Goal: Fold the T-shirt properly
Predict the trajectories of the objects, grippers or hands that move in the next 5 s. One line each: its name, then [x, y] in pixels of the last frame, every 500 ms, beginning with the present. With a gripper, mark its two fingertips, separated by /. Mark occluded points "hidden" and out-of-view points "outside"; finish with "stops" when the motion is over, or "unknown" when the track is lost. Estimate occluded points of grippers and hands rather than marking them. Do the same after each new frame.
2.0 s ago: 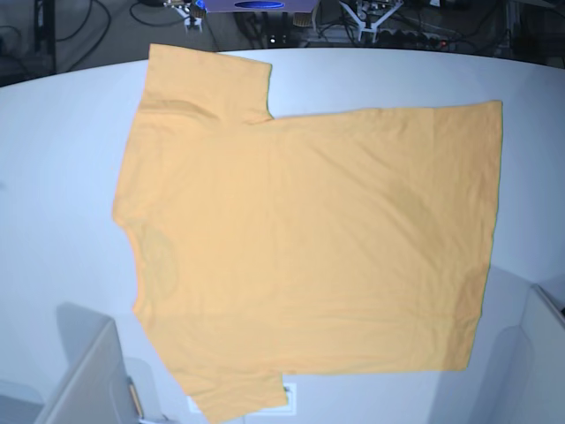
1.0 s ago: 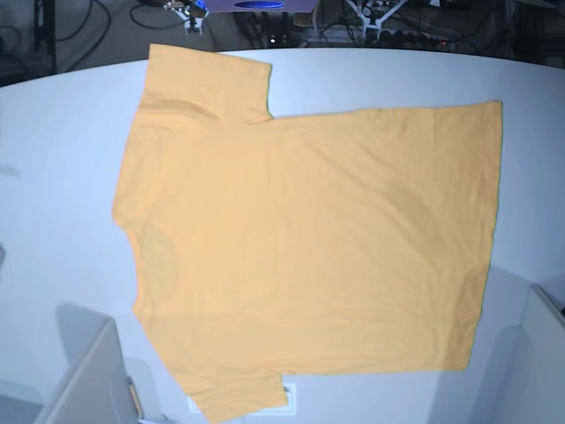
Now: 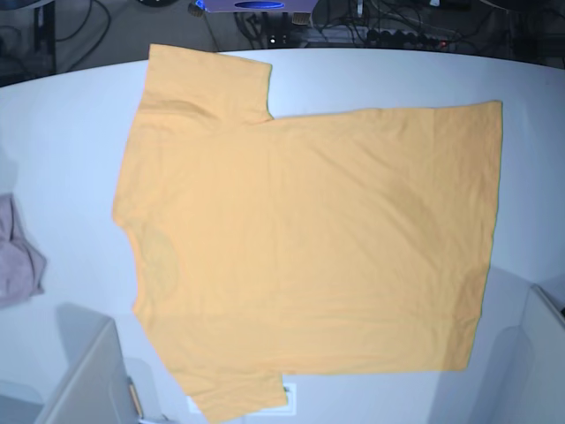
yellow T-shirt: [296, 234] [296, 234] [296, 234] [296, 234] [296, 234] [296, 234] [296, 234] [296, 234] [296, 234] [309, 225] [316, 229]
crumpled purple cloth: [9, 254] [22, 252] stops
robot's left gripper: outside [419, 15]/[418, 15] [424, 56]/[412, 55] [497, 92]/[469, 101] [511, 94]/[485, 103] [522, 78]/[504, 94] [513, 91]/[499, 106] [492, 117]/[477, 132] [483, 118]/[482, 119] [497, 95]/[496, 95] [506, 128]/[505, 128]
robot's right gripper: outside [125, 37]/[124, 37] [147, 115]/[138, 110] [128, 124]/[111, 110] [166, 112]/[148, 100] [158, 98]/[158, 98] [159, 98]/[159, 98] [159, 98]/[159, 97] [160, 97]/[159, 97] [164, 96]/[164, 95] [177, 155]/[176, 155]

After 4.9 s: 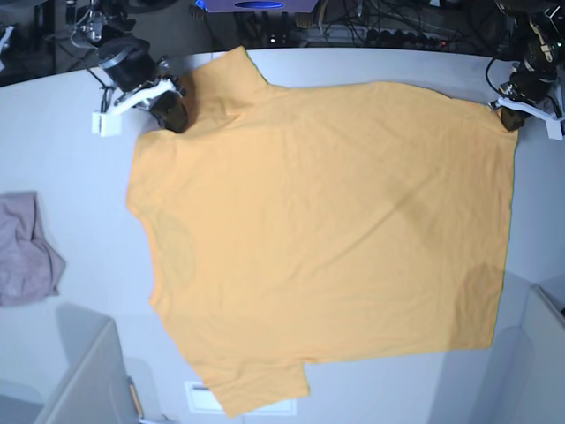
yellow T-shirt: [314, 226] [322, 241] [321, 259] [318, 273] stops
robot's left gripper: [506, 125]/[506, 125] [496, 158]/[495, 158] [494, 188]/[493, 189] [496, 204]/[495, 204] [479, 222]/[478, 223] [464, 232]/[463, 233] [491, 245]/[490, 245] [484, 256]/[483, 257] [484, 250]/[483, 251] [506, 261]/[478, 275] [537, 180]/[513, 192]
robot's right gripper: [176, 134]/[175, 134] [169, 197]/[168, 197] [171, 232]/[170, 231] [163, 264]/[162, 264] [165, 265]/[165, 265] [163, 280]/[163, 279] [178, 275]/[177, 275] [175, 276]/[175, 276] [175, 276]/[174, 276] [144, 281]/[139, 274] [118, 211]/[117, 210]

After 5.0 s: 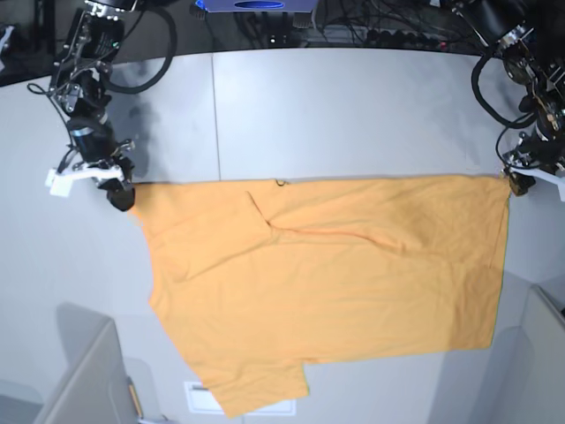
yellow T-shirt: [317, 275] [317, 275] [317, 275] [317, 275] [317, 275] [317, 256] [317, 209] [316, 185] [316, 179] stops
robot's left gripper: [537, 180]/[513, 192] [534, 151]/[527, 155] [532, 134]/[503, 155] [519, 166]/[496, 191] [498, 188]/[483, 205] [488, 189]/[487, 191] [508, 133]/[506, 134] [511, 104]/[509, 104] [506, 95]/[504, 96] outside/[529, 112] [535, 178]/[527, 180]
robot's right gripper: [118, 211]/[117, 210] [152, 179]/[147, 159] [140, 203]/[136, 181] [140, 203]/[136, 181] [139, 207]/[136, 186] [132, 185]/[132, 184] [120, 133]/[120, 132] [121, 92]/[121, 92] [122, 89]/[121, 86] [84, 92]/[79, 77] [83, 212]/[76, 199]

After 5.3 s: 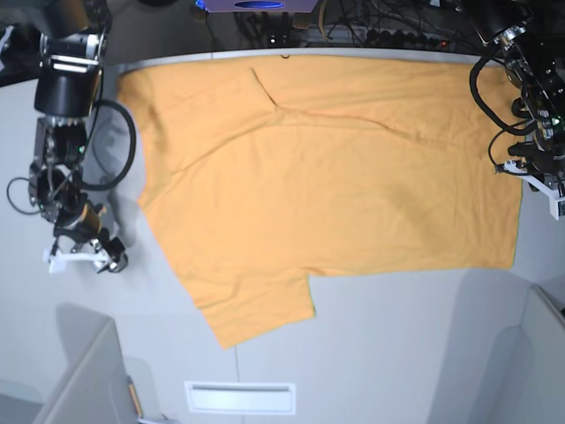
yellow T-shirt: [318, 175] [318, 175] [318, 175] [318, 175] [318, 175] [318, 175] [318, 176] [319, 176] [319, 173] [318, 154] [318, 139]
robot's left gripper: [531, 183]/[530, 184] [538, 169]/[537, 169] [550, 167]/[521, 174] [552, 217]/[513, 232] [536, 239]/[498, 255] [521, 242]/[483, 256] [501, 249]/[500, 250] [497, 251]/[496, 251] [492, 246]/[491, 247] [516, 226]/[514, 226] [517, 204]/[515, 204]
robot's right gripper: [115, 267]/[102, 246] [192, 292]/[170, 277] [199, 294]/[182, 283] [188, 284]/[188, 283] [186, 283]/[185, 283] [182, 283]/[182, 283] [182, 282]/[181, 281] [178, 282]/[177, 282] [176, 279]/[175, 279] [162, 258]/[161, 257] [156, 216]/[155, 216]

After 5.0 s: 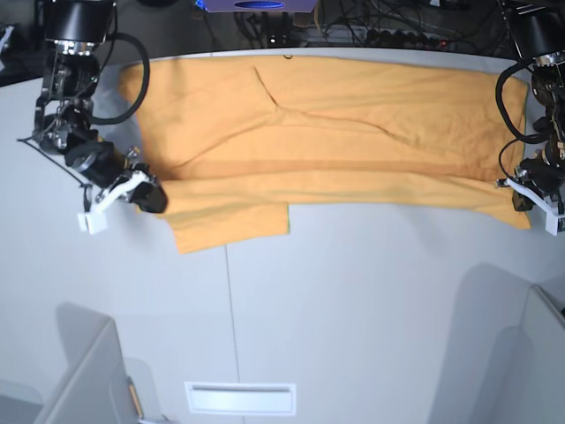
yellow T-shirt: [318, 139] [318, 131] [318, 128] [319, 125] [319, 125] [319, 125] [319, 125] [319, 125] [323, 123] stops
robot's left gripper: [517, 204]/[515, 204] [513, 187]/[511, 187] [516, 163]/[514, 163] [514, 145]/[512, 145] [540, 160]/[503, 155] outside/[542, 148] outside/[545, 147] outside/[545, 148] outside/[545, 149] outside/[530, 149] [520, 135]/[520, 135]
robot's right gripper: [156, 216]/[155, 216] [163, 171]/[162, 171] [163, 149]/[162, 149] [161, 145]/[161, 145] [162, 173]/[148, 171] [166, 227]/[142, 220] [199, 222]/[179, 219] [191, 230]/[191, 230] [207, 153]/[206, 153] [212, 133]/[206, 133] [199, 144]/[199, 144]

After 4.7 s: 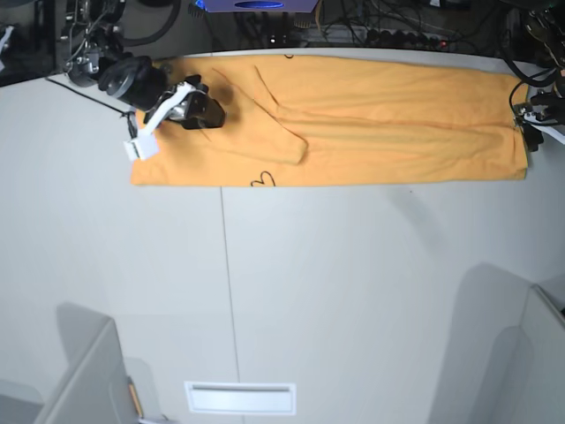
yellow T-shirt: [324, 122] [324, 122] [317, 142] [312, 157] [312, 157] [312, 157] [312, 157] [312, 157] [313, 157] [317, 158] [322, 159]
robot's left gripper: [563, 137]/[528, 145] [503, 139]/[502, 139] [483, 150]/[483, 150] [517, 207]/[517, 207] outside [562, 173]/[518, 171] [524, 171]/[485, 173] [511, 172]/[474, 175] [502, 174]/[482, 178] [492, 172]/[489, 173] [512, 184]/[509, 184]
robot's right gripper: [217, 130]/[202, 130] [200, 144]/[200, 144] [195, 141]/[195, 141] [186, 202]/[186, 202] [201, 161]/[201, 161] [201, 150]/[200, 150] [200, 150]/[200, 150] [202, 150]/[201, 150] [201, 150]/[201, 150] [202, 137]/[202, 137] [164, 129]/[164, 129]

